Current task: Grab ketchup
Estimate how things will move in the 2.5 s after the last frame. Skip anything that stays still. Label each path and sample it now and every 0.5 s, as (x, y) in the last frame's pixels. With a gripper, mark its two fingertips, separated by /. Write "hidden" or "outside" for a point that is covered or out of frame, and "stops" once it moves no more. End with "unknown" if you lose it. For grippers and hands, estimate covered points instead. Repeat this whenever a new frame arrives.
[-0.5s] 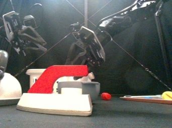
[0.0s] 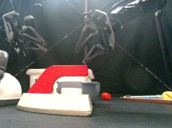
red ketchup bottle: (106, 96) (106, 96) (106, 96) (107, 96) (109, 96) (110, 96)
right gripper: (76, 52)/(84, 63) (98, 63)/(107, 70) (99, 84)/(109, 91) (101, 89)/(110, 93) (103, 94)/(112, 96) (104, 99)/(113, 98)

